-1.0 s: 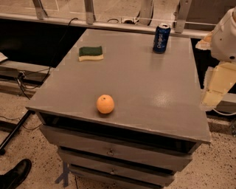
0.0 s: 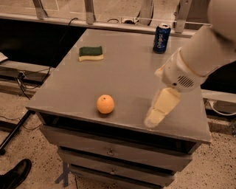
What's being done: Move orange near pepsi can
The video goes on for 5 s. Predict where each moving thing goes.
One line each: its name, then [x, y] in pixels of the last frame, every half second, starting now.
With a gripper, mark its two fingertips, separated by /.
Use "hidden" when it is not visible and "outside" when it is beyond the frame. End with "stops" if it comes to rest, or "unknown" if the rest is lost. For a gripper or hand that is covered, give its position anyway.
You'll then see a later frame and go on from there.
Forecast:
orange: [105, 104] [105, 104] [105, 104] [105, 104] [105, 104] [105, 104] [112, 98] [126, 88] [145, 72] [148, 71] [156, 64]
robot gripper: [150, 124]/[157, 73] [137, 121]/[147, 72] [129, 120]/[143, 72] [115, 121]/[132, 76] [105, 123]/[125, 80] [98, 116]/[112, 89] [104, 106]/[115, 88] [118, 94]/[128, 78] [136, 79]/[146, 64] [140, 77]/[149, 63] [148, 69]/[157, 56]

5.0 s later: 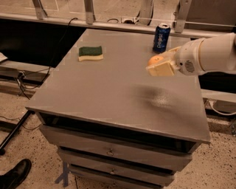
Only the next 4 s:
orange: [156, 64] [167, 57] [172, 53] [171, 51] [170, 50] [169, 50] [168, 51] [167, 51] [164, 51]
robot gripper: [148, 69]/[157, 56] [158, 61]/[167, 51] [164, 56]/[172, 47] [163, 53]/[171, 45] [162, 52]/[170, 44] [160, 53]/[172, 43] [155, 55]/[180, 41] [155, 57]/[184, 39] [161, 54]/[194, 34]

